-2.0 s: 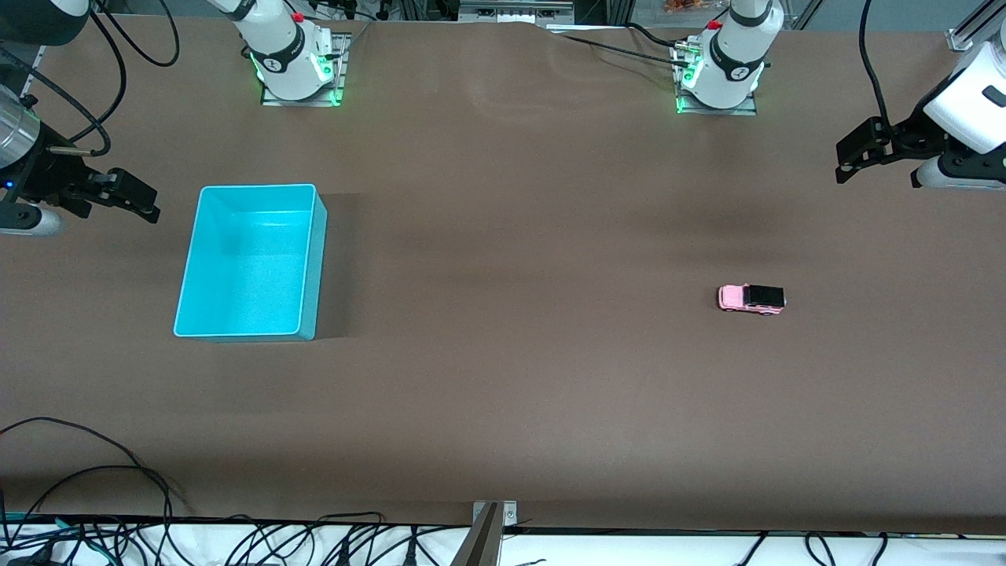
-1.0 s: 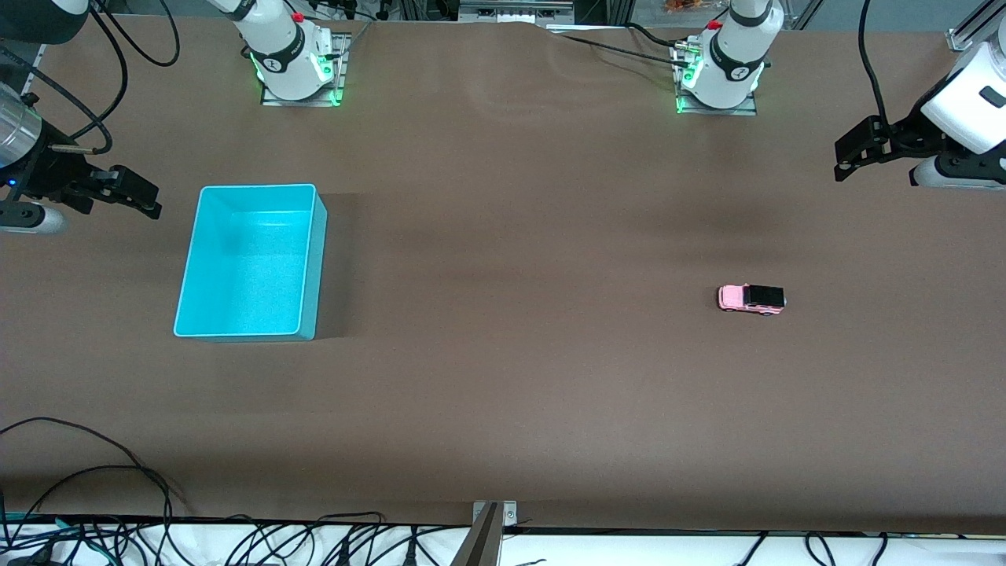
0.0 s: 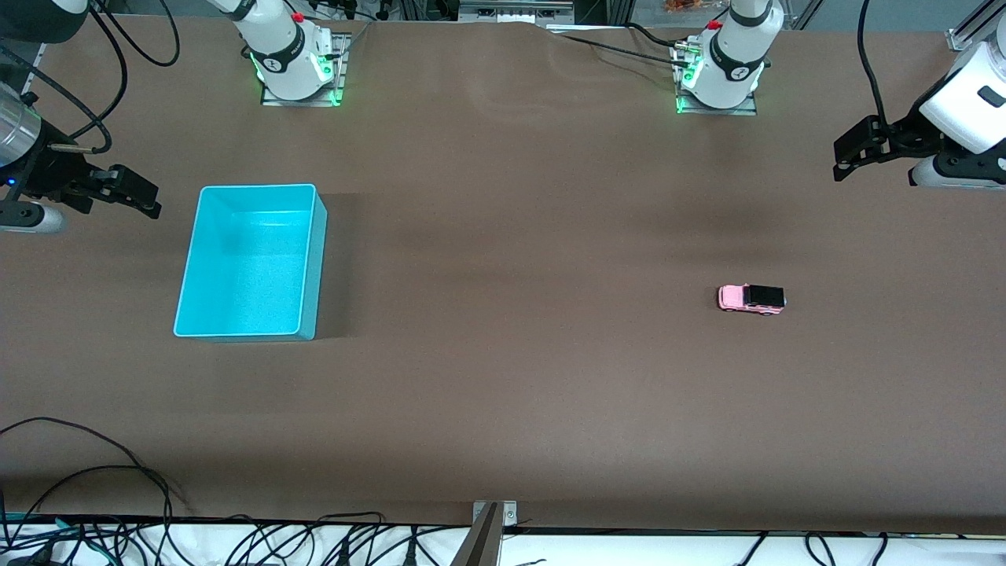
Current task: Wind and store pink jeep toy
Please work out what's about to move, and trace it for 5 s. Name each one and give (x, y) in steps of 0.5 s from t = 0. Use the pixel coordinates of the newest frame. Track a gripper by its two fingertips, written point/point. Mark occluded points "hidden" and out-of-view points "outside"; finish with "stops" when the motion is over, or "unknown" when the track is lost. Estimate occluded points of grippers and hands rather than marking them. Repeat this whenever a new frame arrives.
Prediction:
robot's left gripper: (839, 174)/(907, 178) (839, 174)/(907, 178) (835, 178)/(903, 183) (832, 184)/(898, 188) (821, 193)/(886, 197) (798, 218)/(857, 226) (793, 228)/(836, 261) (785, 278)/(807, 324) (777, 285)/(788, 330) (769, 280)/(774, 321) (757, 275)/(761, 315)

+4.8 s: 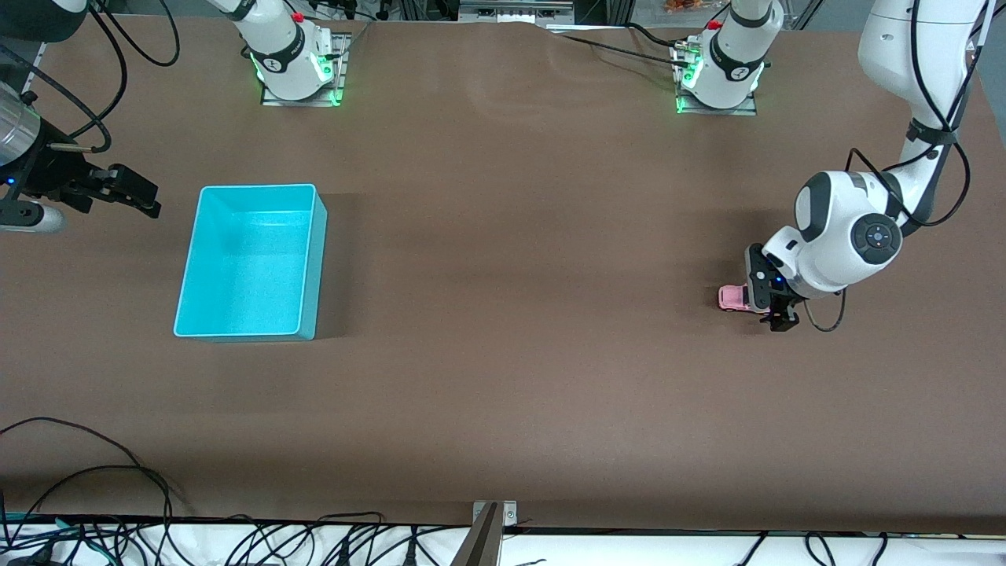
pink toy jeep: (751, 299) (751, 299) (751, 297) (783, 298) (824, 300) (833, 302) stops
robot's left gripper: (761, 280)/(765, 320) (756, 282)/(758, 309) (756, 286)/(758, 306) (770, 286)/(772, 306) (829, 290)/(831, 310) (840, 291)/(842, 312) (843, 292)/(846, 312) (845, 292)/(849, 319) (862, 292)/(868, 333) (878, 281)/(885, 324) (880, 299)/(884, 340)

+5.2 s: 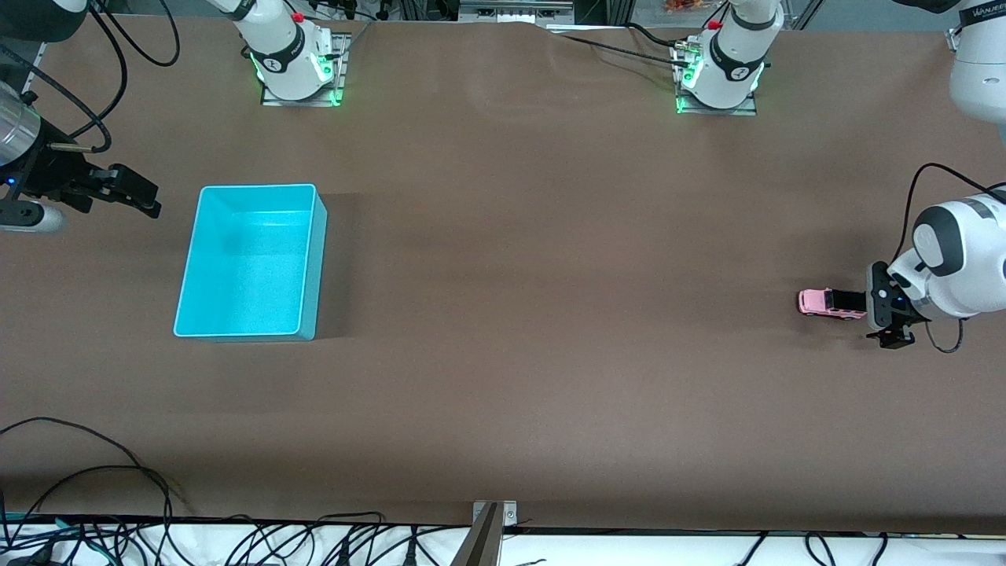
pink toy jeep: (832, 302) (787, 297) (706, 289) (602, 277) (505, 265) (420, 254) (352, 245) stops
robot's left gripper: (871, 295)/(873, 335) (844, 298)/(843, 338) (852, 292)/(851, 333) (860, 280)/(865, 323) (870, 274)/(879, 318) (871, 271)/(885, 315) (870, 267)/(885, 312) (871, 260)/(891, 304) (847, 245)/(879, 285) (829, 227)/(877, 258) (841, 203)/(900, 227)
robot's right gripper: (92, 207)/(154, 212) (92, 207)/(154, 212) (92, 207)/(154, 212) (92, 207)/(154, 212) (92, 207)/(154, 212) (92, 207)/(154, 212) (92, 207)/(154, 212) (118, 191)/(179, 194) (195, 218)/(244, 186) (267, 253)/(286, 206) (335, 262)/(342, 220)

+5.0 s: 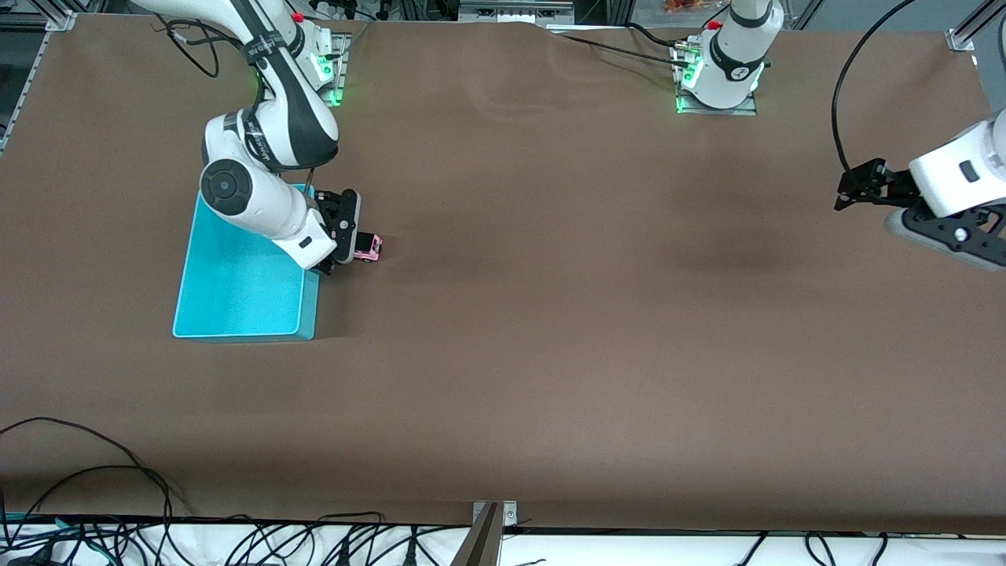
pink toy jeep: (352, 245) (352, 245) (354, 248) (352, 250) (319, 246) (242, 235) (248, 233) (259, 234) stops
robot's left gripper: (841, 203)/(900, 227) (851, 186)/(917, 197) (839, 176)/(904, 186) (855, 163)/(922, 173) (871, 160)/(939, 168) (872, 162)/(941, 170) (871, 163)/(939, 171) (868, 163)/(935, 172) (865, 165)/(931, 174) (864, 167)/(930, 176) (868, 176)/(936, 185)
robot's right gripper: (335, 262)/(342, 220) (351, 266)/(356, 228) (360, 263)/(363, 240) (365, 267)/(367, 243) (324, 263)/(325, 235) (243, 251)/(238, 223) (259, 244)/(255, 220) (271, 247)/(268, 224) (265, 265)/(259, 224) (204, 275)/(217, 226) (124, 254)/(177, 226)

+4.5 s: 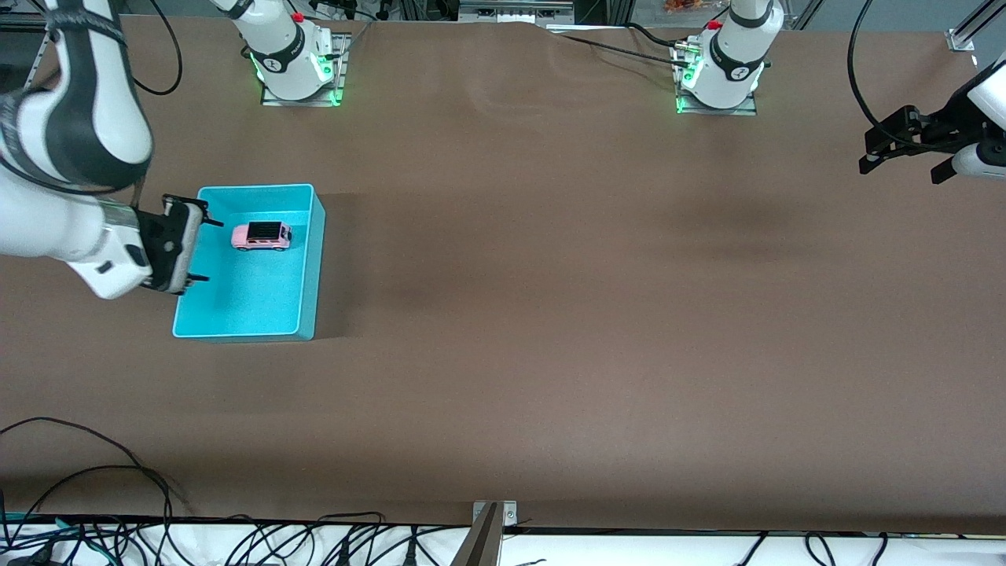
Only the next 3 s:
robot's left gripper: (864, 167)/(930, 176) (868, 176)/(936, 185) (863, 186)/(929, 195) (861, 188)/(926, 195) stops
robot's right gripper: (204, 275)/(217, 226) (124, 254)/(177, 226) (70, 237)/(135, 233) (67, 198)/(133, 196) (73, 187)/(138, 185) (75, 199)/(140, 197) (76, 199)/(141, 196)

